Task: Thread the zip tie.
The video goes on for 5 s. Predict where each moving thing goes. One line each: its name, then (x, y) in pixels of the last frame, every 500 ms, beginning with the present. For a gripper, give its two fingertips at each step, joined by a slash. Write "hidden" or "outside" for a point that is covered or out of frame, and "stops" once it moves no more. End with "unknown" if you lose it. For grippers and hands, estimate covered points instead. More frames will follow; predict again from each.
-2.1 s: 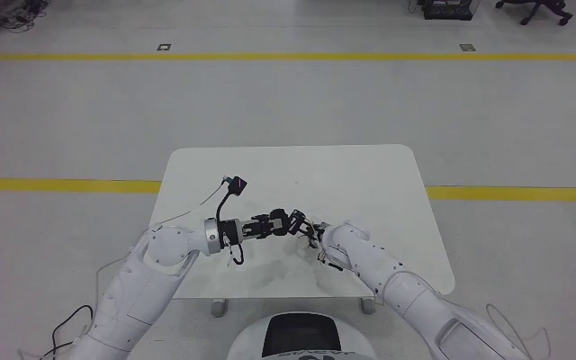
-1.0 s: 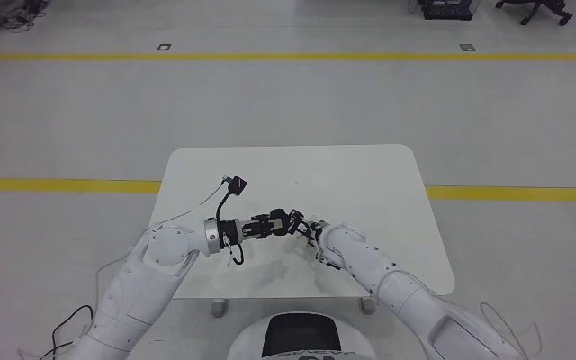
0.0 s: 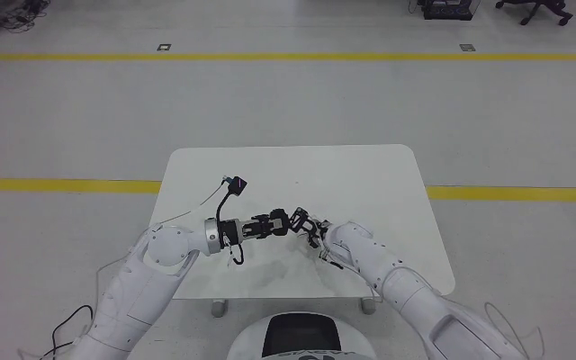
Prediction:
black zip tie: (303, 232) (303, 232) (303, 231) (303, 231) (303, 231) (303, 231) (303, 230) (309, 228) (314, 227) (313, 222) (311, 214)
robot's right gripper: (307, 237)/(315, 225) (310, 230)/(310, 230) (311, 231)/(311, 230) (311, 230)/(311, 230) (305, 235)/(308, 231) (304, 235)/(310, 227) (307, 230)/(308, 230) (309, 223)/(309, 223) (311, 218)/(311, 218) (311, 208)/(312, 207) (310, 211)/(310, 211)

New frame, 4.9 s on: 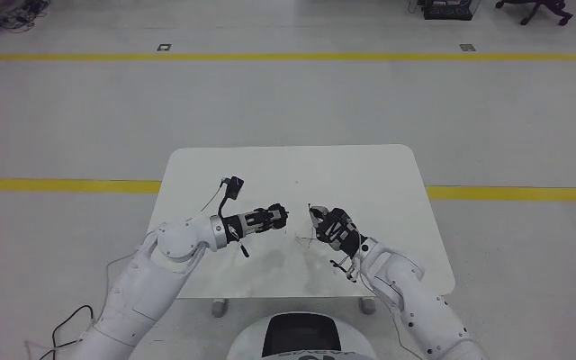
black zip tie: (311, 215) (312, 211) (307, 213) (305, 212) (302, 209) (297, 206) (293, 206) (289, 207) stops
robot's left gripper: (286, 213)/(286, 212) (282, 209)/(282, 209) (276, 213)/(276, 213) (280, 213)/(280, 213) (281, 214)/(281, 214) (279, 220)/(279, 219) stops
robot's right gripper: (309, 210)/(309, 209) (310, 207)/(311, 206) (307, 208)/(307, 207) (301, 209)/(301, 209) (302, 203)/(302, 202) (295, 201)/(296, 201) (291, 203)/(291, 203) stops

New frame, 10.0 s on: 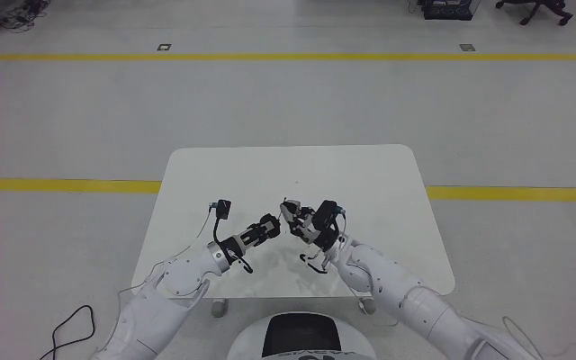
black zip tie: (282, 208) (285, 207) (286, 207) (287, 206) (287, 206) (293, 211) (294, 213) (295, 215) (293, 217) stops
black zip tie: (277, 221) (277, 221) (277, 221) (277, 221) (277, 221) (276, 230) (279, 232) stops
robot's left gripper: (277, 221)/(277, 221) (277, 221)/(277, 221) (277, 221)/(277, 221) (277, 221)/(277, 221) (277, 221)/(277, 220) (276, 229)/(276, 229) (281, 234)/(281, 234) stops
robot's right gripper: (280, 205)/(280, 204) (283, 203)/(284, 202) (286, 202)/(286, 201) (286, 202)/(286, 201) (286, 202)/(286, 201) (294, 206)/(294, 206) (295, 211)/(295, 211) (295, 210)/(295, 210) (291, 214)/(292, 213) stops

